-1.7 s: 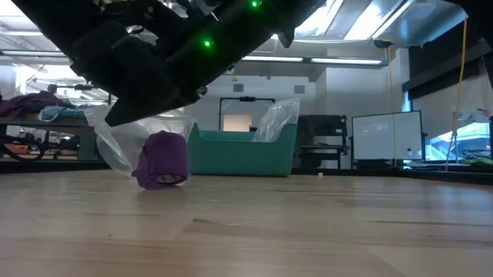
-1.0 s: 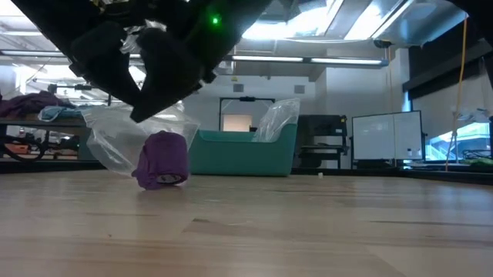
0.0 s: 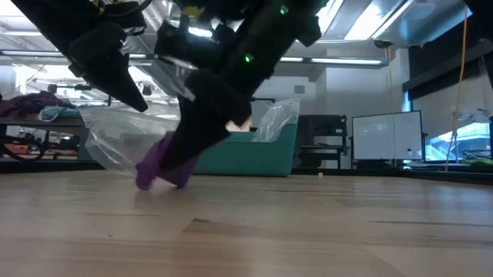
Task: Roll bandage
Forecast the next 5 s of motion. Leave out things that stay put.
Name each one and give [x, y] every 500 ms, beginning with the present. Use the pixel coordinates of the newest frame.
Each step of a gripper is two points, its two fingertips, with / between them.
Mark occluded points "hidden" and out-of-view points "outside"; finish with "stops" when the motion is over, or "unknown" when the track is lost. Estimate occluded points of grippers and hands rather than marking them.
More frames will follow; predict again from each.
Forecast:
purple bandage roll: [168, 160] [165, 115] [160, 81] [163, 89] [173, 77] [180, 67] [174, 75] [168, 84] [162, 81] [156, 78] [154, 107]
clear plastic zipper bag: [138, 140] [138, 140] [139, 140] [141, 137] [141, 135] [141, 132] [140, 120] [138, 107] [137, 98] [135, 89] [132, 92]
robot's left gripper: [146, 109]/[146, 109] [146, 109]/[146, 109] [145, 110]/[145, 110] [152, 99]/[152, 99] [151, 100]/[151, 100] [148, 103]/[148, 102] [152, 87]/[152, 87] [157, 75]/[158, 75] [160, 60]/[161, 59] [157, 48]/[157, 48] [144, 46]/[144, 45]
robot's right gripper: [162, 164]/[171, 155] [177, 144]/[178, 143] [158, 89]/[159, 89] [164, 113]/[166, 111] [171, 101]/[173, 99] [176, 72]/[178, 71] [172, 77]/[175, 76] [167, 96]/[170, 95] [153, 90]/[155, 89] [139, 65]/[155, 66] [202, 10]/[205, 17]

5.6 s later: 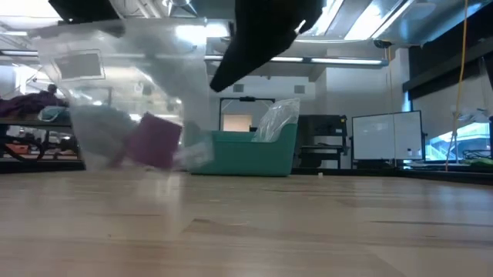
purple bandage roll: [152, 142] [141, 149] [138, 153] [147, 148] [146, 148] [141, 156] [139, 158] [139, 158] [139, 158] [144, 157] [146, 153]
clear plastic zipper bag: [129, 95] [128, 95] [125, 100] [128, 97] [128, 100] [135, 113] [135, 116] [135, 116] [136, 116] [143, 115] [148, 110]
robot's left gripper: [125, 32]/[125, 32] [123, 36]/[123, 35] [126, 39]/[126, 39] [128, 38]/[128, 38] [130, 39]/[130, 39] [114, 36]/[105, 24] [74, 68]/[61, 59] [82, 65]/[70, 57] [79, 59]/[79, 59] [84, 55]/[84, 55] [93, 46]/[93, 46]
robot's right gripper: [212, 90]/[213, 90] [199, 68]/[201, 78] [179, 45]/[189, 56] [192, 48]/[198, 61] [179, 65]/[183, 67] [199, 88]/[200, 88] [200, 91]/[200, 91] [200, 91]/[200, 91] [204, 93]/[204, 93] outside/[175, 2] [87, 13]/[106, 29]

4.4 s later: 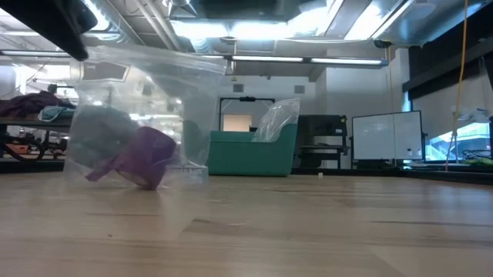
purple bandage roll: [144, 158] [146, 153] [147, 151] [150, 150] [159, 150] [153, 153] [150, 154] [147, 155] [147, 155] [148, 155] [167, 153]
clear plastic zipper bag: [143, 116] [147, 111] [149, 109] [151, 110] [157, 112] [156, 111] [154, 109] [153, 109] [153, 109] [152, 112] [170, 110]
robot's left gripper: [85, 57]/[85, 57] [93, 46]/[93, 46] [95, 46]/[95, 46] [94, 47]/[94, 47] [91, 53]/[91, 53] [91, 49]/[91, 49] stops
robot's right gripper: [203, 13]/[207, 24] outside/[106, 17] [96, 40]/[105, 46] [100, 41]/[102, 43] [122, 50]/[123, 50] [97, 19]/[110, 30] [93, 22]/[101, 30] [96, 26]/[100, 30] [92, 23]/[102, 32] [92, 37]/[99, 42] [107, 32]/[110, 33]

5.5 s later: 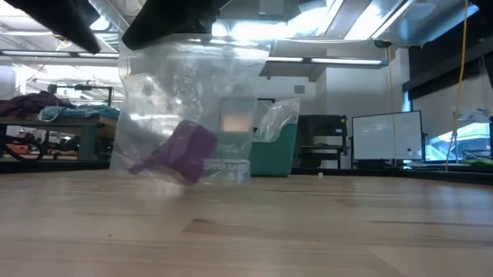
purple bandage roll: [186, 152] [190, 153] [191, 157] [215, 148] [213, 143] [185, 134] [165, 128] [154, 125] [151, 118] [136, 119] [106, 117]
clear plastic zipper bag: [189, 108] [191, 109] [194, 113] [218, 109] [217, 105] [193, 95] [176, 89] [167, 86] [165, 83] [155, 86] [132, 89]
robot's left gripper: [96, 50]/[96, 50] [133, 42]/[129, 36] [138, 66]/[137, 66] [138, 74]/[138, 74] [133, 67]/[132, 66] [147, 58]/[143, 47] [148, 39]/[147, 38] [142, 30]/[142, 30] [139, 23]/[139, 23] [140, 22]/[140, 22] outside
robot's right gripper: [128, 43]/[131, 45] [130, 45]/[133, 47] [130, 48]/[133, 50] [160, 60]/[162, 62] [158, 48]/[160, 50] [135, 26]/[137, 29] [130, 20]/[132, 22] outside outside/[132, 6] [132, 3]/[134, 6] [151, 21]/[152, 23]

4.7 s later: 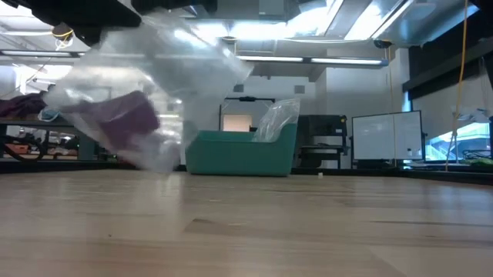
purple bandage roll: [126, 120] [93, 114] [60, 109] [39, 108] [36, 114] [35, 120] [46, 123] [45, 124] [43, 125] [39, 124] [43, 139]
clear plastic zipper bag: [149, 89] [120, 88] [92, 87] [73, 88] [70, 92] [70, 95] [79, 94] [79, 94] [76, 96] [75, 97] [83, 105]
robot's left gripper: [138, 20]/[138, 20] outside [126, 1]/[126, 1] [121, 22]/[121, 22] [119, 25]/[119, 25] [115, 23]/[115, 23] [115, 24]/[115, 24] [115, 24]/[115, 24] [115, 22]/[115, 22] [115, 23]/[115, 23] outside
robot's right gripper: [139, 11]/[140, 13] [154, 30]/[155, 31] [191, 79]/[194, 82] [168, 141]/[177, 145] [130, 50]/[144, 62] [150, 72]/[160, 82] [137, 37]/[145, 57] [132, 7]/[142, 29] [121, 21]/[137, 39] [126, 26]/[131, 32] [133, 39]/[135, 41]

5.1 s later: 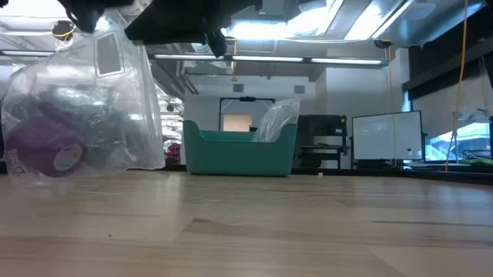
purple bandage roll: [45, 143] [45, 144] [39, 146] [28, 157] [20, 170] [5, 167] [2, 165] [2, 166] [4, 178] [7, 176] [9, 176]
clear plastic zipper bag: [85, 107] [87, 109] [79, 115] [64, 137] [59, 153] [58, 142] [55, 143] [50, 147] [50, 167] [53, 165] [54, 165]
robot's left gripper: outside [145, 33]/[137, 21] [144, 35]/[144, 35] [150, 44]/[150, 44] [136, 59]/[134, 56] [138, 91]/[128, 80] [139, 91]/[138, 90] [159, 63]/[159, 63] [142, 73]/[141, 72] [140, 111]/[124, 100] [138, 115]/[136, 114]
robot's right gripper: [132, 38]/[134, 40] [132, 39]/[135, 41] [132, 39]/[136, 43] [134, 122]/[136, 124] [133, 91]/[136, 94] [135, 90]/[138, 92] [135, 91]/[138, 93] [129, 110]/[132, 112] [130, 117]/[133, 119] [133, 121]/[136, 123] [132, 121]/[135, 123]

